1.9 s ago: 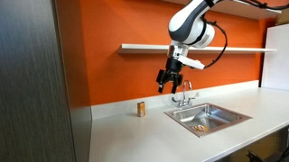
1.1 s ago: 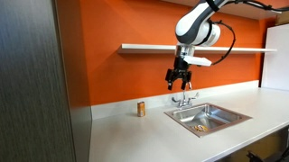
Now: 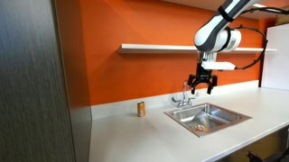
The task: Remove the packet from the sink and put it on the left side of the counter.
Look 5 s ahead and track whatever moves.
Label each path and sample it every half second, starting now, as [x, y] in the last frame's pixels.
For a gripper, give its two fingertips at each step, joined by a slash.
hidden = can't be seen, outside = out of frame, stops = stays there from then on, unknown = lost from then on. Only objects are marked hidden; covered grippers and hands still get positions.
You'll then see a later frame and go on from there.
gripper: [208, 93]/[194, 94] [214, 103]/[199, 103] [214, 112]/[199, 113] [211, 118]/[197, 118] [208, 121]/[195, 121] [207, 122]/[194, 123] [206, 126]/[193, 126] [206, 128]/[193, 128] [205, 129]/[193, 129] [205, 129]/[194, 130] [200, 128]/[196, 128]

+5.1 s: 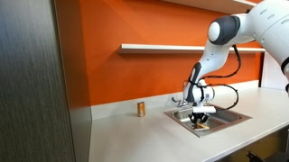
brown and yellow snack packet: [200, 128] [199, 126] [197, 122] [194, 116] [191, 111] [189, 108] [182, 114] [174, 123] [166, 132] [164, 134] [164, 134]
gripper: [200, 128]/[196, 128] [199, 126]/[196, 126] [196, 124]/[194, 124] [193, 116]/[191, 116] [192, 109]/[190, 109] [190, 106]/[188, 106] [177, 110]/[175, 111] [167, 122]/[165, 123] [164, 131]/[162, 132] [164, 131]/[157, 134] [163, 124]/[152, 128]

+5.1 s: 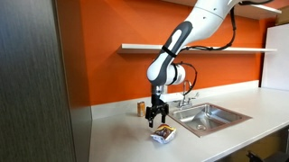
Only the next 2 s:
gripper: [162, 122]/[152, 127] [163, 110]/[152, 113] [173, 100]/[160, 102] [186, 94]/[173, 96] [190, 93]/[176, 94]

